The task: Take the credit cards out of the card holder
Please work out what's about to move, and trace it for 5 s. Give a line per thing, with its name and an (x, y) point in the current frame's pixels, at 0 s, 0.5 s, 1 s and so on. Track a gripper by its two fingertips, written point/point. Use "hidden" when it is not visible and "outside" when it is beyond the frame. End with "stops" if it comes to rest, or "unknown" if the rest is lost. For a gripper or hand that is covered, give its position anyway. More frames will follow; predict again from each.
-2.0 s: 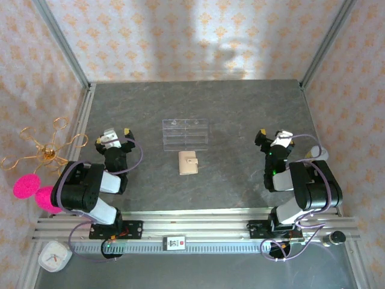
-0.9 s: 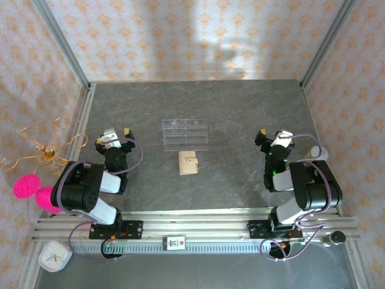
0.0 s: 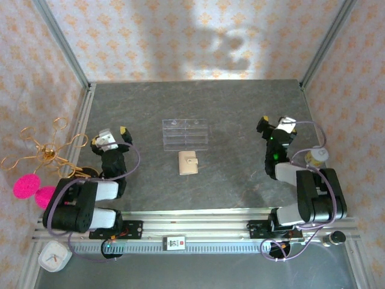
beige card holder: (188, 163) (188, 163) (188, 163) (188, 163) (188, 163) (188, 163) (188, 163) (189, 162) (187, 161) (184, 160) (181, 158)
pink wine glass: (40, 194) (29, 193) (45, 192) stops
robot's left gripper: (98, 136)/(120, 128) (87, 134)/(95, 119) (109, 127)/(116, 116) (148, 123)/(160, 118) (168, 154)/(178, 153) (175, 166)/(185, 165) (180, 164)/(188, 164) (183, 164)/(190, 163) (186, 164)/(186, 164) (181, 162)/(181, 162) (176, 161)/(176, 161)
robot's right gripper: (268, 118)/(287, 127) (274, 118)/(284, 133) (255, 124)/(268, 136) (243, 127)/(257, 135) (202, 154)/(212, 155) (196, 159)/(202, 159) (194, 161)/(198, 162) (195, 161)/(197, 161) (194, 160)/(199, 160) (184, 149)/(195, 149) (179, 153)/(190, 151)

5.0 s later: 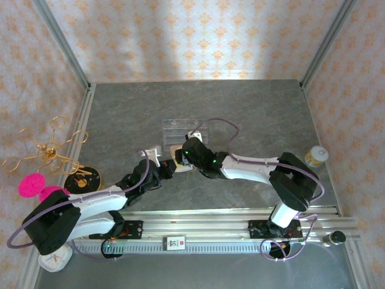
beige card holder: (181, 158) (180, 156) (179, 155) (178, 154) (177, 153) (179, 152) (181, 151) (182, 149) (181, 151) (182, 152) (188, 164)
robot's left gripper: (176, 161)/(176, 161) (174, 159)/(174, 159) (173, 157)/(173, 157) (172, 155)/(172, 155) (172, 155)/(172, 155) (174, 156)/(174, 156) (175, 154)/(175, 154) (175, 153)/(175, 153) (175, 154)/(175, 154) (175, 154)/(175, 154) (181, 169)/(181, 169)
robot's right gripper: (179, 153)/(190, 151) (185, 152)/(189, 152) (184, 150)/(193, 149) (176, 152)/(184, 150) (179, 150)/(179, 150) (202, 152)/(202, 152) (199, 148)/(211, 148) (196, 151)/(205, 152) (193, 149)/(199, 150) (195, 149)/(195, 149) (203, 164)/(203, 164)

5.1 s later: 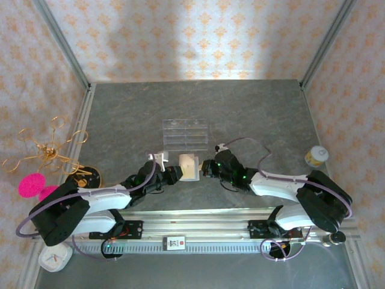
blue credit card: hidden (176, 165) (176, 167) (179, 170) (180, 170) (179, 170) (178, 170) (177, 170) (177, 170) (179, 170) (185, 170)
robot's left gripper: (180, 169)/(183, 169) (167, 162)/(177, 160) (163, 160)/(174, 158) (165, 164)/(175, 162) (170, 161)/(179, 160) (171, 161)/(179, 160) (170, 160)/(177, 159) (166, 156)/(176, 155) (165, 156)/(175, 155) (165, 156)/(175, 155) (172, 162)/(178, 162)
robot's right gripper: (204, 164)/(204, 164) (188, 159)/(188, 159) (190, 160)/(190, 160) (212, 171)/(212, 171) (214, 170)/(214, 170) (209, 169)/(216, 169) (204, 159)/(213, 158) (203, 164)/(213, 164) (208, 169)/(217, 170) (214, 171)/(214, 171) (216, 165)/(223, 165)

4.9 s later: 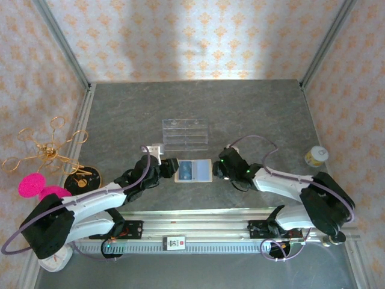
blue credit card: (185, 170) (185, 170) (186, 170) (187, 170) (190, 170) (193, 170) (194, 170) (200, 167) (205, 157) (205, 138) (198, 127)
robot's left gripper: (170, 160)/(177, 160) (180, 165)/(181, 165) (178, 166)/(178, 166) (179, 166)/(180, 166) (180, 168)/(180, 168) (180, 167)/(180, 167) (187, 172)/(187, 172) (188, 170)/(188, 170) (187, 167)/(188, 167) (181, 145)/(185, 147) (176, 137)/(178, 141)
robot's right gripper: (216, 167)/(223, 168) (195, 163)/(198, 163) (192, 168)/(194, 169) (191, 169)/(193, 169) (196, 168)/(196, 168) (197, 167)/(202, 168) (197, 168)/(202, 168) (198, 168)/(198, 168) (210, 161)/(210, 161) (209, 136)/(209, 136) (201, 129)/(201, 129)

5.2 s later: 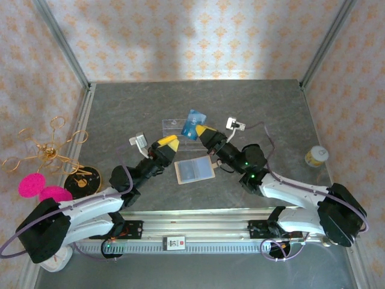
blue credit card: (194, 125) (188, 125) (185, 127) (187, 131) (191, 128) (195, 122) (199, 119) stops
robot's left gripper: (176, 136)/(177, 140) (179, 135)/(179, 137) (179, 135)/(180, 136) (182, 134)/(182, 134) (194, 121)/(195, 121) (190, 115)/(190, 115) (196, 117)/(196, 117) stops
robot's right gripper: (198, 126)/(198, 126) (192, 126)/(192, 126) (190, 128)/(190, 128) (190, 134)/(190, 134) (220, 130)/(221, 130) (224, 145)/(226, 145) (229, 143)/(231, 143) (229, 139)/(231, 140) stops

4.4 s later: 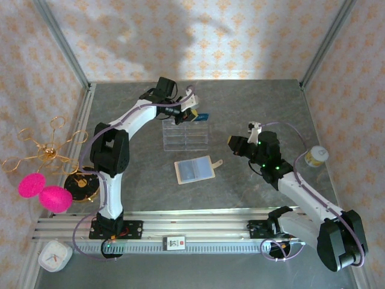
robot's left gripper: (197, 116)/(197, 116) (196, 118)/(196, 118) (195, 116)/(196, 119) (192, 90)/(196, 97) (189, 106)/(193, 112) (190, 108)/(194, 115) (189, 111)/(193, 118) (190, 116)/(192, 120) (193, 119)/(193, 119) (195, 115)/(195, 115) (189, 118)/(189, 118)

